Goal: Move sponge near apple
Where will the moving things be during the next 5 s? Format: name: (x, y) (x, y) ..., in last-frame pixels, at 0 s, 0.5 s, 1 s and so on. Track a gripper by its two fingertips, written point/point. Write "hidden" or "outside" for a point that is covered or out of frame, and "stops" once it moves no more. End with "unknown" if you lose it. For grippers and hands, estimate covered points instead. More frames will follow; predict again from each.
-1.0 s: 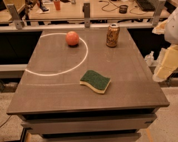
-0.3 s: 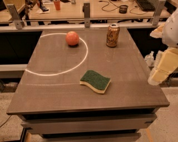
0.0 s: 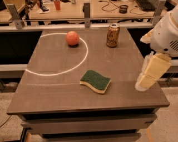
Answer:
green and yellow sponge: (95, 82) (95, 82) (95, 82) (95, 82) (95, 82) (95, 82) (95, 82) (95, 82) (95, 83) (97, 80) (99, 70)
robot gripper: (140, 89)/(141, 40) (118, 96)/(125, 50) (105, 99)/(115, 56) (97, 100)/(108, 60) (88, 101)/(101, 65) (88, 100)/(100, 67) (87, 99)/(99, 68) (88, 96)/(98, 71) (90, 90)/(97, 77) (91, 87)/(98, 74) (93, 76)/(101, 65)

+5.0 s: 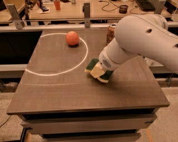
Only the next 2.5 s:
green and yellow sponge: (99, 70) (99, 61) (97, 53) (94, 47) (90, 43) (87, 42)
robot gripper: (93, 76)/(101, 65) (93, 66)/(100, 55) (91, 57)/(98, 48) (89, 51)/(95, 43) (84, 47)/(91, 39) (81, 46)/(89, 38)

